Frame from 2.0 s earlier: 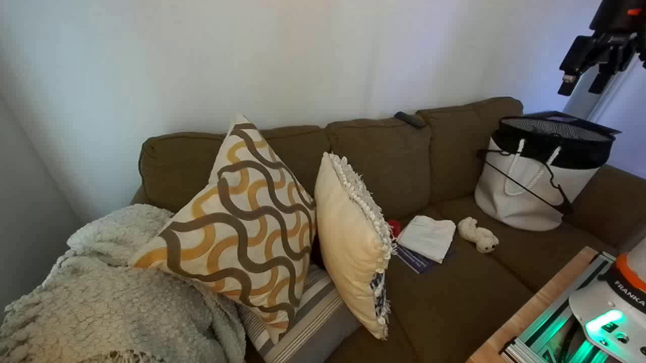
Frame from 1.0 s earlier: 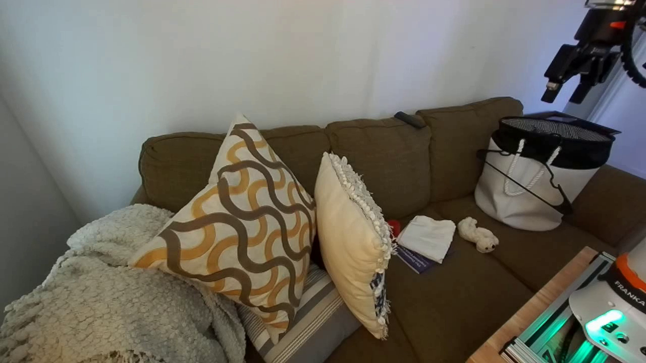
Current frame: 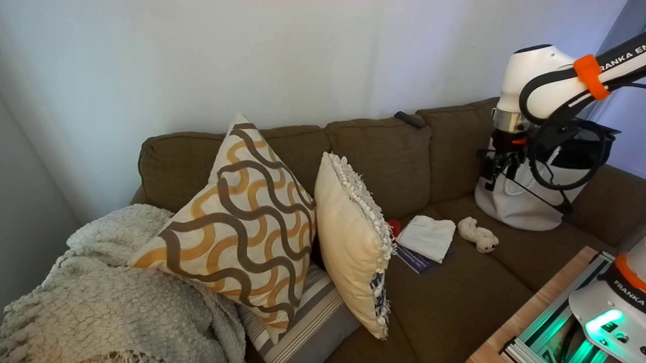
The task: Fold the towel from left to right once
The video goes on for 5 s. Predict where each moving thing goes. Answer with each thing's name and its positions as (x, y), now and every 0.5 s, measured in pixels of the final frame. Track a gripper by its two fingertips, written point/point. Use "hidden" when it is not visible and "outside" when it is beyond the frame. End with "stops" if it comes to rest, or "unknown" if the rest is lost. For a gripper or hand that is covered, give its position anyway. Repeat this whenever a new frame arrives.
gripper: (509, 179)/(491, 189) (506, 174)/(487, 185) (485, 209)/(472, 223) (464, 235)/(454, 249) (448, 230)/(438, 244) (438, 238)/(429, 253) (441, 251)/(432, 266) (436, 244)/(426, 258) (426, 244)/(418, 259) (422, 248)/(417, 255) (420, 247)/(420, 248)

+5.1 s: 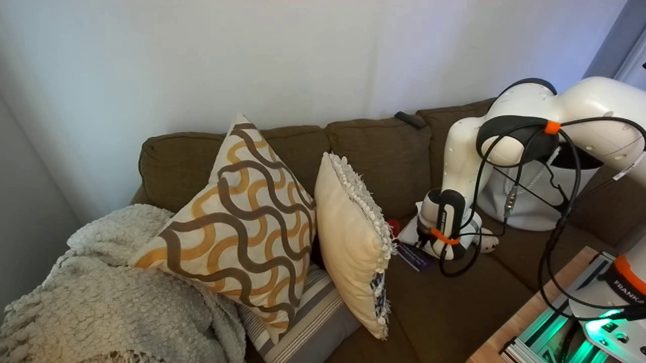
gripper: (421, 247)/(420, 247) (421, 250)/(421, 251) (437, 231)/(436, 232) (432, 222)/(432, 223) (433, 218)/(432, 219) (432, 219)/(427, 225) (436, 214)/(424, 225) (450, 220)/(434, 231) (456, 225)/(436, 230) (448, 227)/(428, 229) (445, 226)/(424, 226)

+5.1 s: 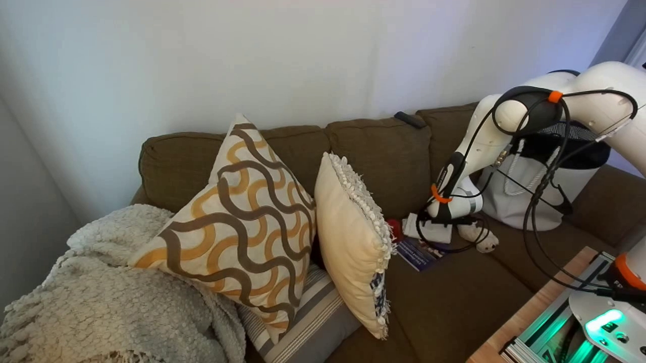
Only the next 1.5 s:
gripper: (444, 225)/(424, 225) (442, 232)/(423, 231) (438, 228)/(419, 228) (441, 204)/(423, 206)

